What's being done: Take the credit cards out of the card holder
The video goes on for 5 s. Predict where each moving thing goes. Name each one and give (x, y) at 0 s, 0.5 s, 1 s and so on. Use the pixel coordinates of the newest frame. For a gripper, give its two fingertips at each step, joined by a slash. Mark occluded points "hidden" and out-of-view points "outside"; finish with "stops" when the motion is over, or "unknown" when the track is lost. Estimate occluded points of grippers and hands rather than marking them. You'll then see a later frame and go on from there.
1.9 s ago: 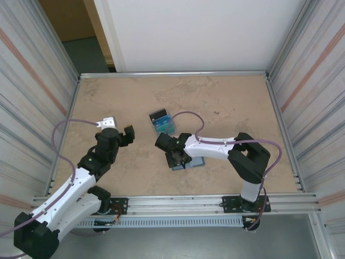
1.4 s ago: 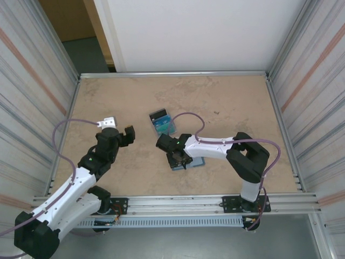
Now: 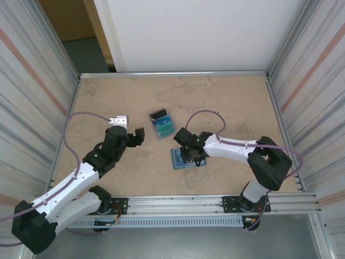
robot's left gripper: (118, 127)/(139, 127) (127, 126)/(147, 129) (146, 133)/(164, 141) (157, 143)/(173, 153) (158, 147)/(174, 156) stops
robot's right gripper: (186, 157)/(191, 157) (196, 155)/(201, 155) (205, 149)/(208, 150) (198, 149)/(201, 149) (192, 154)/(194, 154) (188, 154)/(190, 155) stops

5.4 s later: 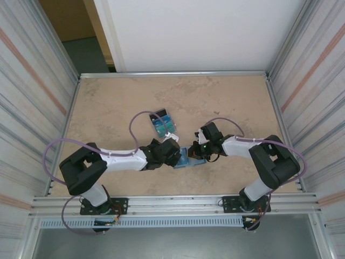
blue VIP credit card: (182, 156) (182, 156) (183, 156) (184, 155) (184, 155) (183, 154) (182, 154) (184, 154) (190, 151) (193, 146) (189, 141)
robot's left gripper: (160, 143)/(176, 152) (161, 142)/(178, 151) (161, 142)/(177, 151) (160, 142)/(176, 151) (160, 141)/(176, 151) (160, 140)/(176, 150) (160, 140)/(176, 151) (160, 141)/(176, 151) (157, 143)/(173, 152) (155, 130)/(174, 138) (160, 121)/(174, 133)
robot's right gripper: (188, 155)/(188, 155) (188, 155)/(188, 155) (188, 155)/(189, 155) (191, 154)/(191, 154) (191, 153)/(191, 153) (188, 152)/(190, 153) (186, 150)/(187, 151) (188, 151)/(188, 151) (195, 149)/(195, 149) (199, 139)/(200, 139) (191, 137)/(191, 137)

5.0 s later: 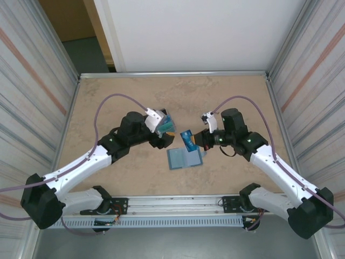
blue VIP credit card: (189, 141) (185, 142) (182, 143) (175, 137) (170, 126) (173, 121) (175, 122) (175, 127) (175, 132) (172, 128) (168, 122)
robot's left gripper: (160, 121)/(173, 133) (176, 132)/(179, 143) (179, 144)/(179, 144) (174, 139)/(174, 139) (167, 127)/(167, 127) (171, 123)/(172, 123) (171, 121)/(172, 122) (159, 115)/(167, 123) (167, 118)/(173, 129) (174, 130)/(174, 130) (168, 121)/(168, 122)
robot's right gripper: (192, 137)/(192, 137) (184, 143)/(184, 143) (182, 142)/(183, 142) (190, 134)/(198, 127) (188, 130)/(196, 127) (181, 127)/(185, 124) (181, 124)/(181, 124) (184, 129)/(184, 129) (182, 136)/(182, 135) (181, 136)/(181, 136) (183, 134)/(195, 127)

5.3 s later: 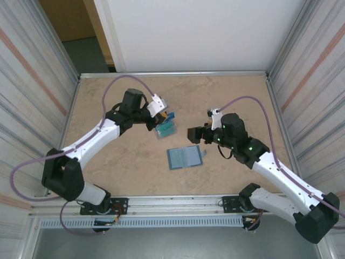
robot's left gripper: (166, 115)/(166, 116) (165, 118)/(165, 118) (164, 116)/(164, 116) (163, 116)/(164, 116) (164, 117)/(164, 117) (163, 116)/(164, 118) (161, 115)/(162, 117) (157, 107)/(162, 113) (127, 109)/(147, 117) (113, 121)/(133, 121) (112, 124)/(132, 123)
robot's right gripper: (188, 129)/(204, 125) (196, 125)/(215, 124) (200, 124)/(218, 124) (200, 123)/(219, 124) (200, 123)/(219, 124) (200, 124)/(218, 125) (199, 124)/(217, 126) (197, 128)/(212, 129) (187, 149)/(194, 148) (174, 159)/(181, 157) (172, 162)/(180, 159)

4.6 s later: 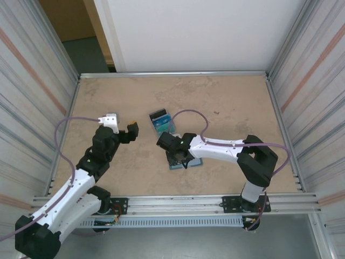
robot's left gripper: (113, 122)/(132, 121) (112, 124)/(132, 123) (113, 125)/(133, 123) (113, 125)/(133, 124) (113, 125)/(132, 124) (113, 124)/(132, 123) (117, 121)/(137, 122) (119, 120)/(140, 122) (131, 122)/(151, 127) (149, 133)/(167, 144) (154, 143)/(171, 151)
robot's right gripper: (173, 159)/(180, 158) (172, 162)/(181, 160) (171, 163)/(182, 160) (172, 163)/(180, 161) (174, 162)/(180, 161) (178, 160)/(181, 160) (182, 157)/(187, 157) (189, 155)/(195, 155) (198, 154)/(204, 154) (200, 148)/(205, 149) (194, 151)/(197, 151)

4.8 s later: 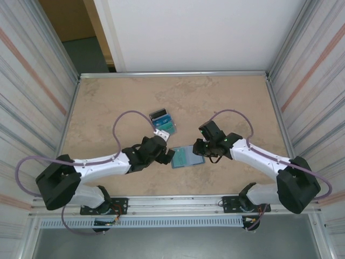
robot's right gripper: (195, 150)/(199, 150) (190, 154)/(193, 154) (185, 154)/(188, 155) (184, 156)/(186, 156) (185, 156)/(186, 156) (184, 156)/(186, 156) (183, 156)/(183, 156) (184, 156)/(184, 156) (186, 156)/(186, 156) (187, 156)/(188, 156) (189, 154)/(189, 154)

